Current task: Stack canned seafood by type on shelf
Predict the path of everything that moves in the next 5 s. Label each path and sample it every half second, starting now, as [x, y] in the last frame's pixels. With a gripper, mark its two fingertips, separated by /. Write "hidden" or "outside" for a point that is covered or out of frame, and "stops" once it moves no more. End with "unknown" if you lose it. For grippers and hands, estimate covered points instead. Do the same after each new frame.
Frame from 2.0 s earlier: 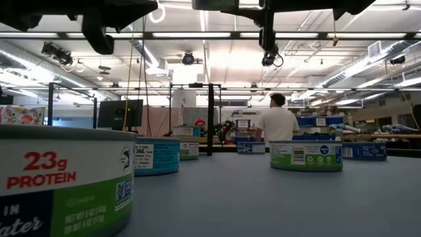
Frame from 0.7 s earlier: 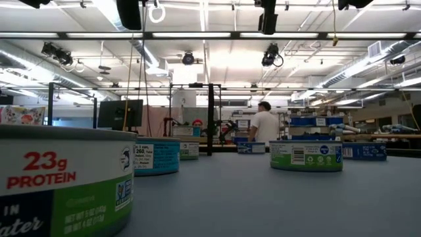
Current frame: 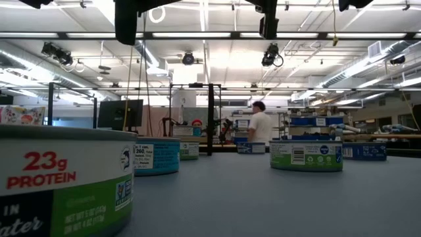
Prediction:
green and white tuna can: hidden hidden hidden hidden hidden [208, 7] [192, 17] [172, 31] [152, 64] [134, 93] [121, 110]
robot's left gripper: outside outside/[197, 7] outside/[199, 0] outside/[202, 11] outside/[204, 9] outside/[194, 10] [179, 15]/[180, 29] [167, 27]/[170, 38] [147, 62]/[148, 72] [129, 91]/[130, 99] [118, 106]/[118, 114]
robot's right gripper: outside outside outside outside outside outside/[225, 2] outside outside stops

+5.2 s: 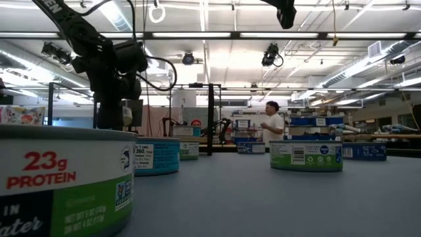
green and white tuna can: [117, 116] [111, 122] [109, 128] stops
robot's left gripper: [115, 112]/[115, 120] [108, 116]/[109, 125] [108, 114]/[110, 126] [114, 117]/[118, 128] [120, 114]/[120, 114] [112, 116]/[112, 116] [110, 120]/[110, 120] [113, 125]/[113, 125] stops
robot's right gripper: outside outside outside outside outside [237, 14]/[237, 17] [228, 26]/[228, 27] [227, 23]/[227, 23] [227, 23]/[227, 24] [228, 25]/[228, 26] [229, 28]/[229, 29]

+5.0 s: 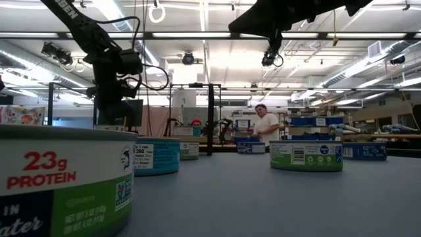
robot's left gripper: [111, 125]/[111, 125] [111, 124]/[111, 125] [115, 126]/[115, 127] [114, 126]/[114, 126] [116, 122]/[116, 122] [134, 93]/[134, 93] [153, 82]/[153, 82] [157, 71]/[157, 71] [158, 61]/[158, 61] stops
robot's right gripper: [229, 28]/[229, 29] [230, 30]/[230, 30] [230, 31]/[230, 31] [230, 31]/[230, 31] [230, 30]/[230, 31] [233, 34]/[234, 35] [265, 62]/[265, 64] [326, 97]/[327, 98] [350, 126]/[353, 123] [360, 147]/[362, 143] [365, 150]/[367, 146]

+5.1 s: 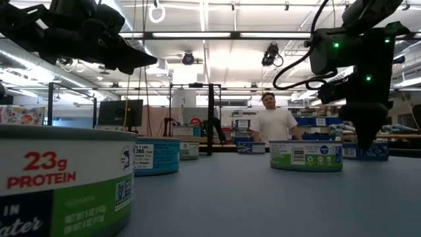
dark blue albacore tuna can: [365, 151] [339, 152] hidden hidden [284, 151] [284, 151] [284, 151] [284, 151] [284, 151] [265, 146] [246, 140]
robot's right gripper: [365, 151]/[367, 147] [322, 135]/[324, 136] [342, 123]/[343, 123] [348, 146]/[348, 146] [282, 116]/[282, 117] [287, 132]/[284, 131] [278, 131]/[278, 129] [279, 136]/[279, 132] [281, 149]/[280, 143] [281, 147]/[280, 146] [256, 126]/[256, 126]

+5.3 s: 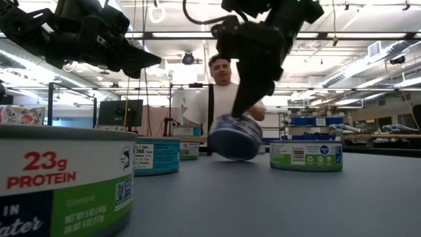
dark blue albacore tuna can: [236, 138] [226, 134] [220, 130] [217, 125] [223, 133] [223, 134] [218, 139] [210, 148] [204, 154] stops
robot's right gripper: [234, 115]/[234, 115] [215, 101]/[215, 101] [220, 107]/[221, 107] [215, 95]/[215, 95] [222, 103]/[222, 103] [223, 111]/[224, 113] [216, 104]/[221, 115] [215, 92]/[220, 106] [229, 91]/[224, 95] [235, 127]/[226, 124] [237, 151]/[226, 146]

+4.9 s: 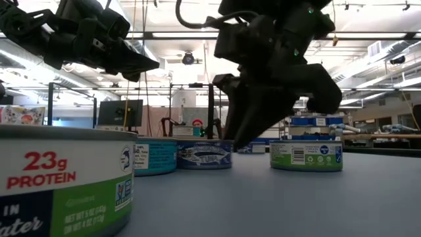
dark blue albacore tuna can: [204, 154] [218, 153] [201, 134] [204, 131] [207, 133] [213, 134] [237, 147] [246, 151] [247, 151] [232, 145] [214, 137]
robot's right gripper: [238, 149]/[227, 145] [233, 145]/[232, 144] [206, 103]/[206, 103] [199, 94]/[199, 95] [204, 102]/[204, 102] [207, 99]/[207, 99] [216, 116]/[216, 116] [236, 135]/[236, 135] [243, 146]/[243, 145] [242, 147]/[242, 147] [210, 109]/[210, 109]

